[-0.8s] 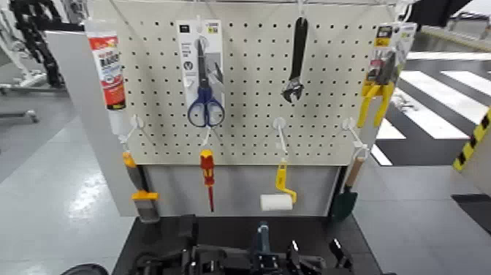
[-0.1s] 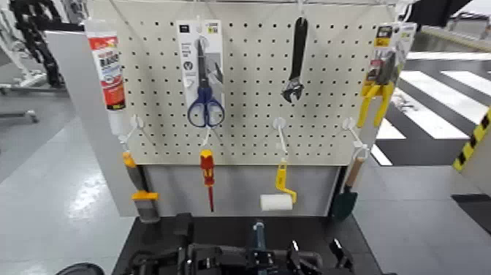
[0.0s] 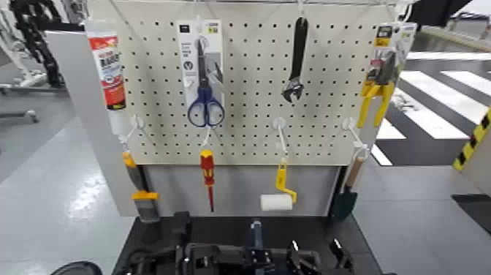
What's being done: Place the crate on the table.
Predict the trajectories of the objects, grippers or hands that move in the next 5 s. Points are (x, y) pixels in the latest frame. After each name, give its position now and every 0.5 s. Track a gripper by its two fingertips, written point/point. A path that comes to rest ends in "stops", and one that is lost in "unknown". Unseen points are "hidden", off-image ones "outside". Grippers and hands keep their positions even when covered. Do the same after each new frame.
dark blue crate with handle: (256, 268) (245, 264) (240, 259) (235, 255) stops
left gripper: (267, 253)/(265, 261) (252, 244)/(251, 251) (247, 234)/(245, 241) (243, 226)/(241, 233) (244, 226)/(242, 234) (242, 223)/(239, 237) (241, 220)/(235, 240) (235, 218)/(230, 245) (229, 217)/(225, 250) (217, 224)/(198, 243) (205, 230)/(172, 237)

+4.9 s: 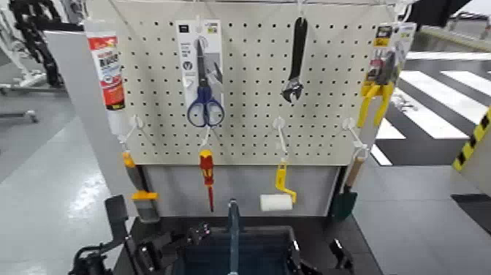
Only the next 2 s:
left gripper: (208, 229)/(176, 238) (193, 236)/(155, 232) (177, 243)/(131, 236) (166, 246)/(115, 246) (166, 247)/(114, 247)

